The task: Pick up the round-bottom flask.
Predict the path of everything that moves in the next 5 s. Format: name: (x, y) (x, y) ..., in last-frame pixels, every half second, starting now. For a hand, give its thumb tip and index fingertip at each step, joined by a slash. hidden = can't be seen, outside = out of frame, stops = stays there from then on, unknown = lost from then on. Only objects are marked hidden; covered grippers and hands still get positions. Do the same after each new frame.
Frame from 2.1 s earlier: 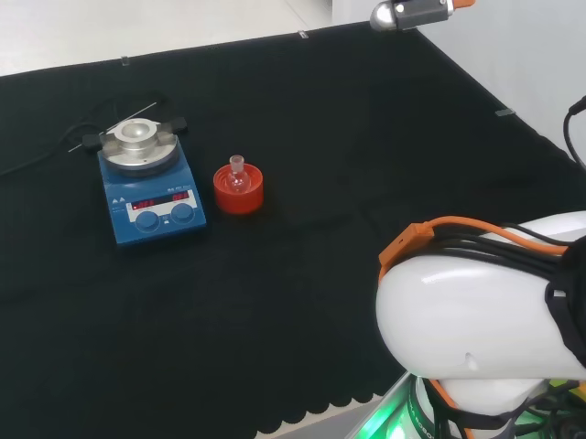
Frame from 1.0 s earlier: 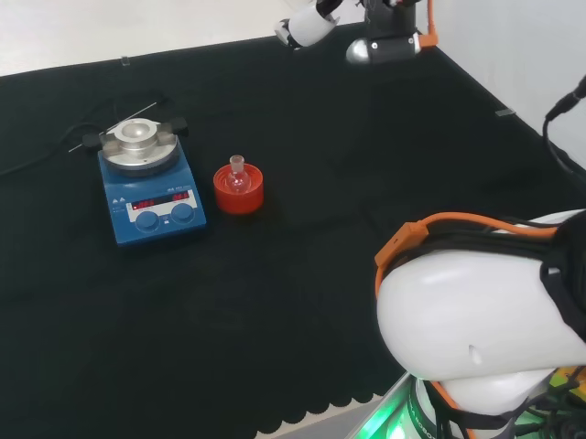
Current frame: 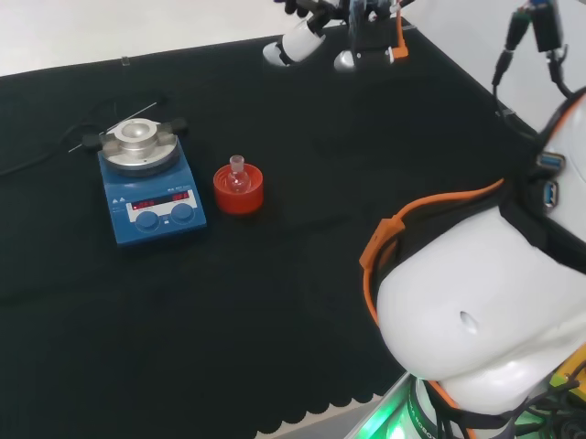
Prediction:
five-fingered robot hand: (339, 64)/(267, 55) (330, 76)/(259, 71) (320, 87)/(252, 86) (297, 108)/(228, 112) (286, 110)/(216, 116) (284, 119)/(216, 126) (291, 135)/(225, 140) (295, 141)/(229, 143) (295, 147)/(231, 149) (289, 149)/(225, 151) (287, 150)/(225, 146)

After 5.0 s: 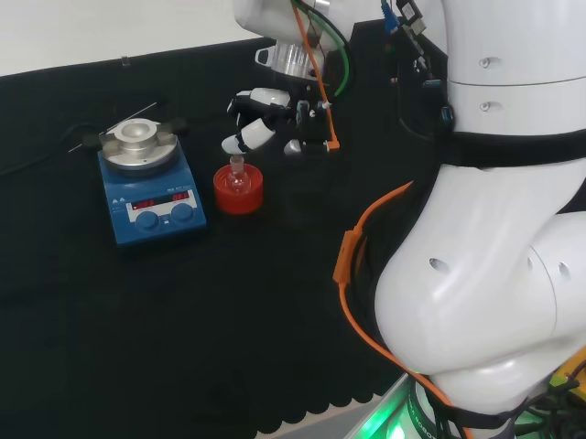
five-fingered robot hand: (287, 150)/(225, 146) (290, 157)/(230, 147) (291, 166)/(228, 161) (287, 166)/(221, 166) (289, 170)/(222, 174) (289, 169)/(222, 174) (286, 175)/(220, 181) (291, 171)/(227, 180) (294, 168)/(232, 180) stops

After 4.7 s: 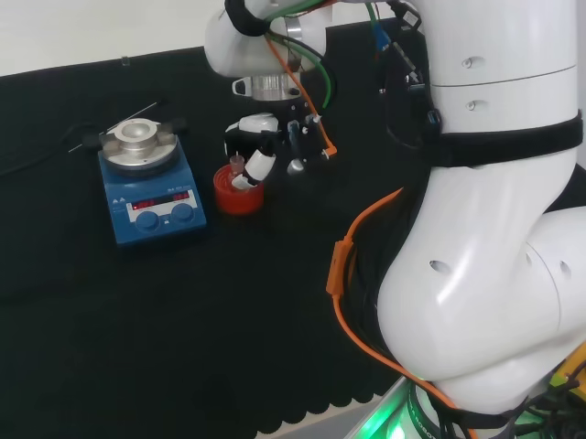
five-fingered robot hand: (292, 169)/(235, 183) (291, 168)/(235, 182) (289, 166)/(235, 180) (288, 162)/(234, 176) (287, 163)/(234, 178) (283, 165)/(233, 179) (281, 166)/(232, 179) (282, 166)/(234, 177) (282, 166)/(236, 175) (282, 163)/(236, 171) (281, 159)/(235, 167)

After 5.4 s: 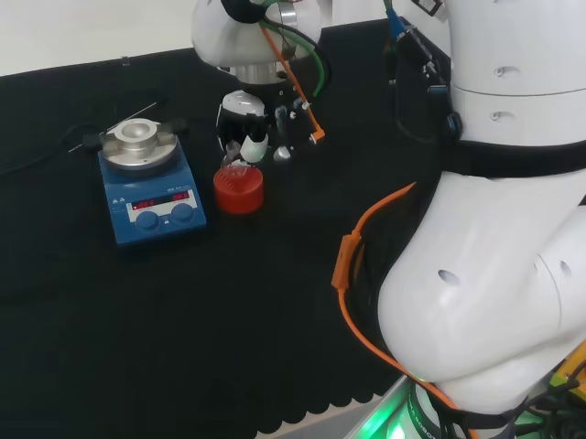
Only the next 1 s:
small round-bottom glass flask: (234, 162) (231, 153) (228, 148)
five-fingered robot hand: (280, 156)/(234, 164) (278, 147)/(231, 155) (277, 144)/(228, 151)

